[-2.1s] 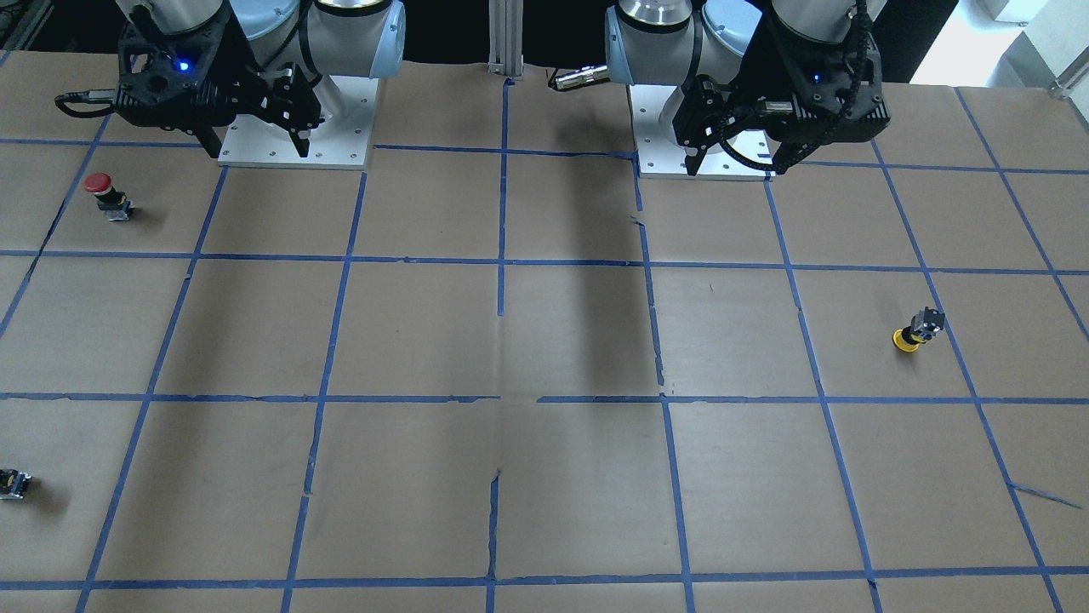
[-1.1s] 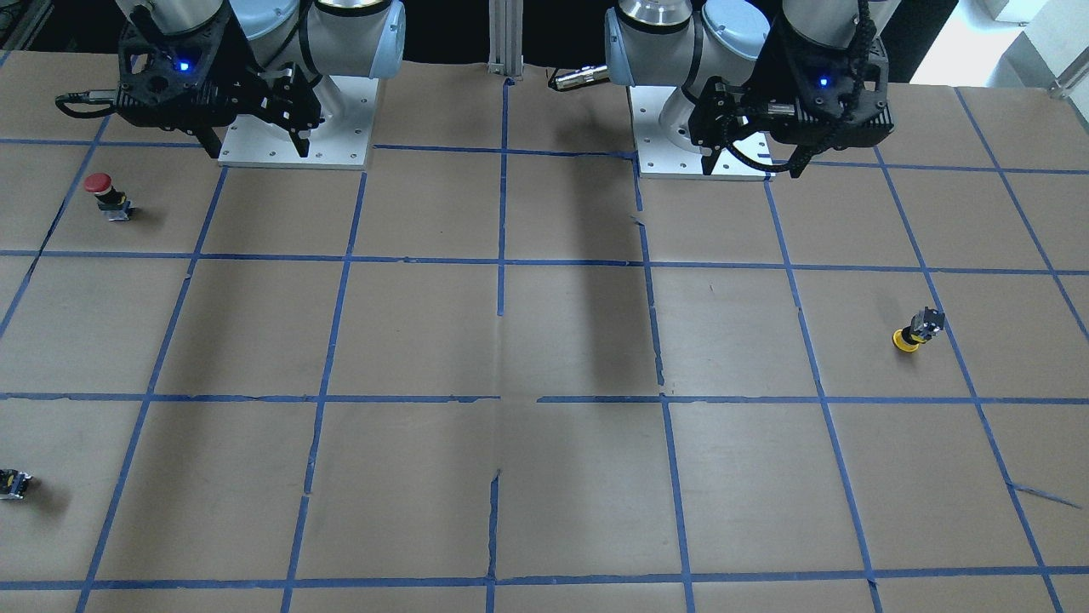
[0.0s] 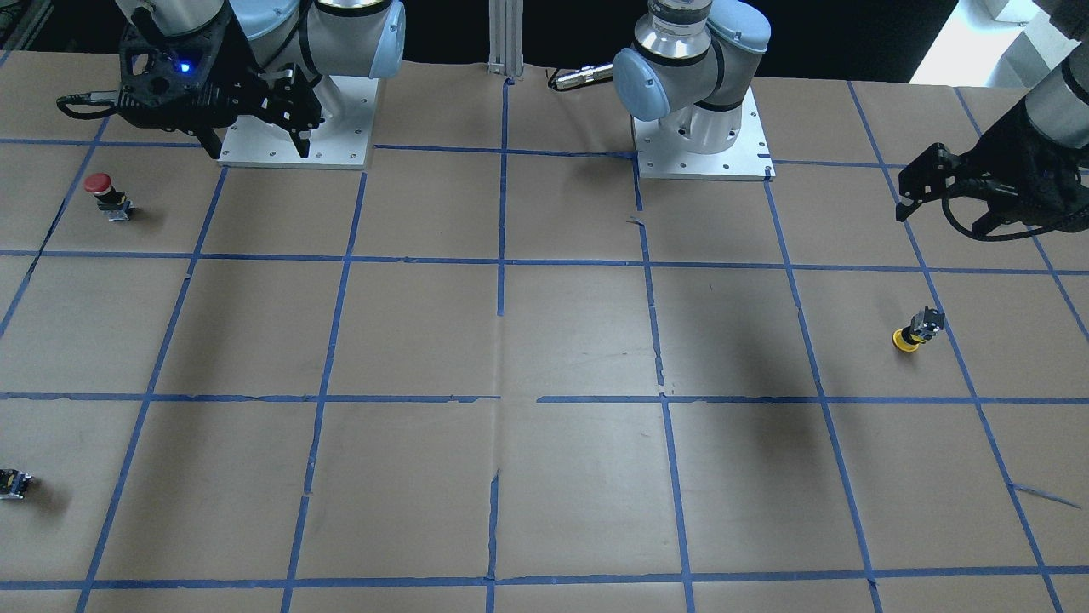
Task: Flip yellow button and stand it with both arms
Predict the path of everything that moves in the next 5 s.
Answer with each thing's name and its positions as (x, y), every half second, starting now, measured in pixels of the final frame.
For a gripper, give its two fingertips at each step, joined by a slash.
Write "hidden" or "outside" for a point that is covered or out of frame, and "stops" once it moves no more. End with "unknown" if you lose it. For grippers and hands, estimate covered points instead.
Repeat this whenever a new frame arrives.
yellow push button: (919, 330) (919, 330) (919, 330) (919, 330) (919, 330) (917, 328) (907, 320) (897, 311) (872, 296) (729, 233) (585, 171)
robot's left gripper: (971, 234)/(901, 218) (1004, 282)/(939, 256) (985, 302)/(925, 276) (969, 315)/(912, 291) (962, 326)/(907, 301) (952, 328)/(905, 305) (940, 326)/(909, 311) (938, 320)/(918, 312) (898, 289)/(879, 279) (749, 240)/(735, 225) (605, 180)/(590, 162)
robot's right gripper: (300, 154)/(222, 154) (300, 154)/(222, 154) (301, 153)/(222, 154) (301, 154)/(222, 154) (300, 154)/(222, 155) (301, 155)/(223, 155) (301, 155)/(223, 155) (294, 140)/(213, 139) (296, 143)/(219, 138) (305, 150)/(247, 136) (321, 185)/(296, 156)

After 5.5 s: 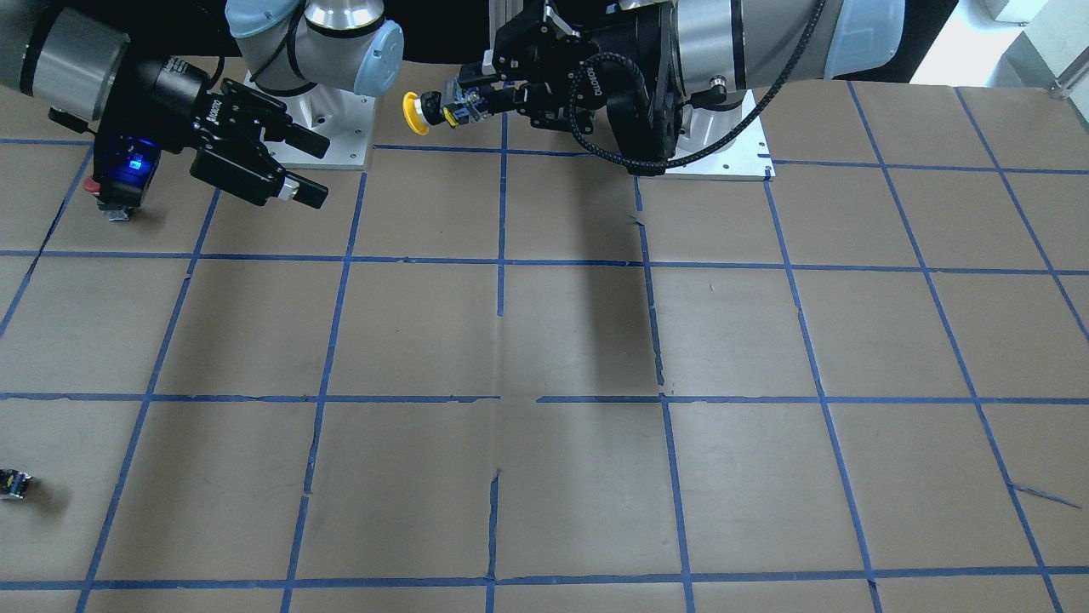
yellow push button: (444, 109) (409, 71) (403, 53) (400, 37) (398, 26) stops
robot's left gripper: (478, 105)/(463, 82) (436, 66)/(428, 36) (432, 38)/(428, 5) (431, 34)/outside (431, 33)/outside (431, 29)/outside stops
robot's right gripper: (322, 198)/(324, 153) (311, 183)/(330, 125) (315, 131)/(337, 70) (316, 81)/(346, 24) (322, 55)/outside (320, 53)/outside (340, 58)/outside (348, 47)/outside (344, 44)/outside (350, 42)/outside (364, 30)/(380, 2)

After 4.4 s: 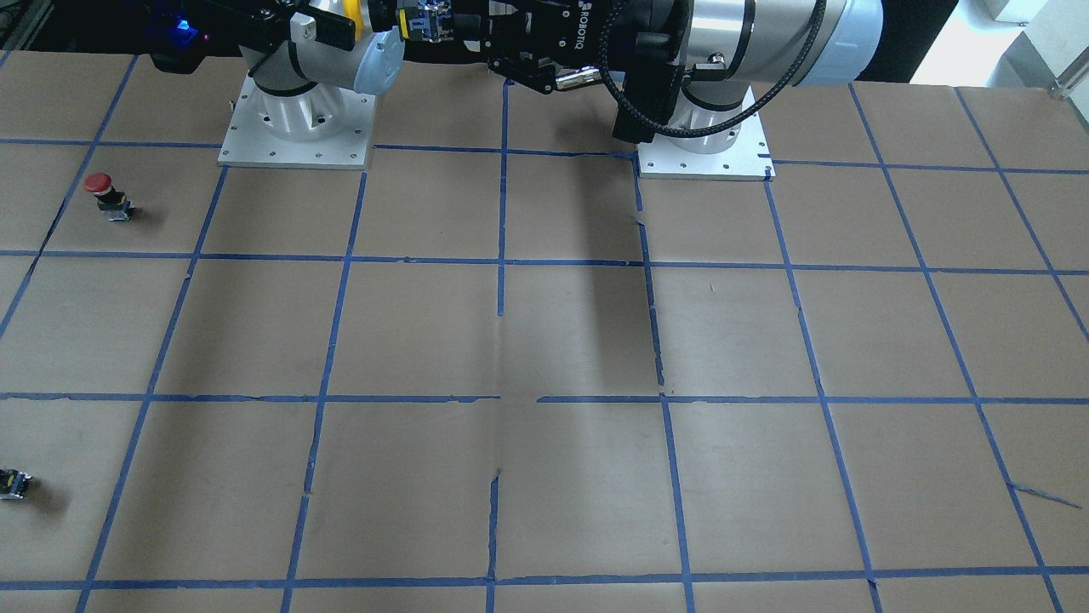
yellow push button: (397, 19) (397, 19) (397, 19) (395, 20) (365, 69) (316, 148) (222, 183) (136, 215) (93, 250) (62, 288) (55, 307)
robot's left gripper: (429, 21)/outside (429, 23)/outside (430, 24)/outside (449, 46)/outside (465, 81)/outside (489, 152)/(450, 84) (531, 208)/(469, 168) (644, 234)/(573, 224) (734, 221)/(654, 220) (787, 220)/(708, 225) (765, 210)/(681, 209)
robot's right gripper: (347, 44)/outside (364, 31)/(380, 3) (363, 27)/outside (360, 27)/outside (338, 72)/(352, 48) (297, 155)/(302, 134) (234, 175)/(215, 162) (148, 215)/(119, 212) (93, 250)/(62, 252) (78, 271)/(50, 276) (68, 300)/(42, 304)

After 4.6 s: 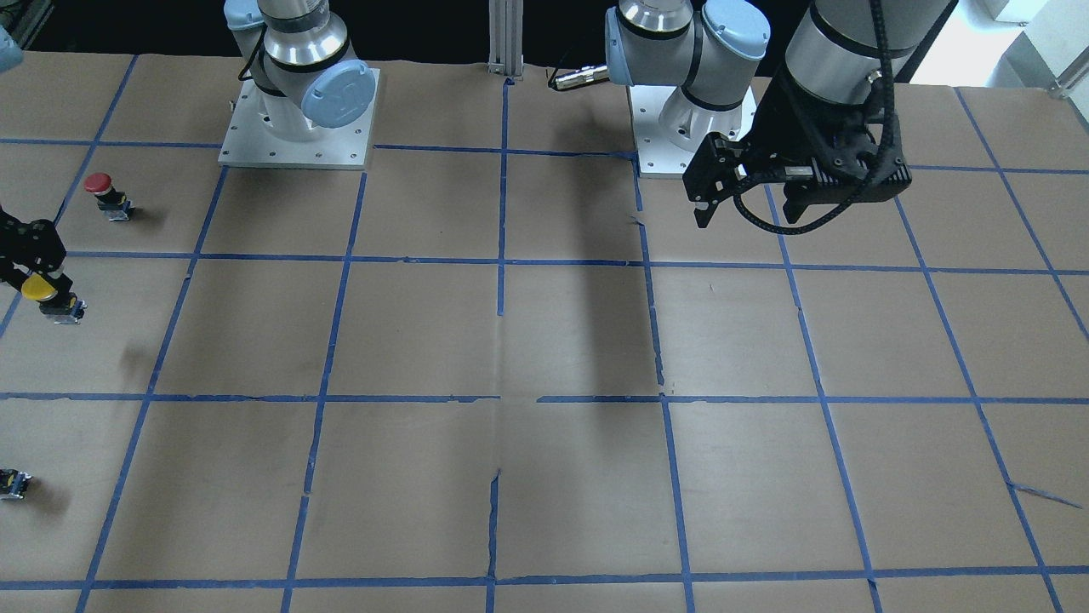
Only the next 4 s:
yellow push button: (53, 300) (56, 310) (60, 320) stops
robot's left gripper: (784, 219)/(704, 223) (756, 207)/(673, 201) (749, 199)/(667, 189) (749, 199)/(667, 189) (751, 199)/(668, 190) (754, 200)/(671, 190) (761, 198)/(677, 189) (774, 198)/(691, 190) (779, 196)/(694, 189)
robot's right gripper: (72, 283)/(45, 287) (69, 302)/(43, 305) (73, 311)/(49, 313) (78, 312)/(54, 314) (82, 309)/(45, 312) (67, 293)/(10, 295) (57, 242)/outside (196, 189)/(117, 185) (293, 153)/(216, 151)

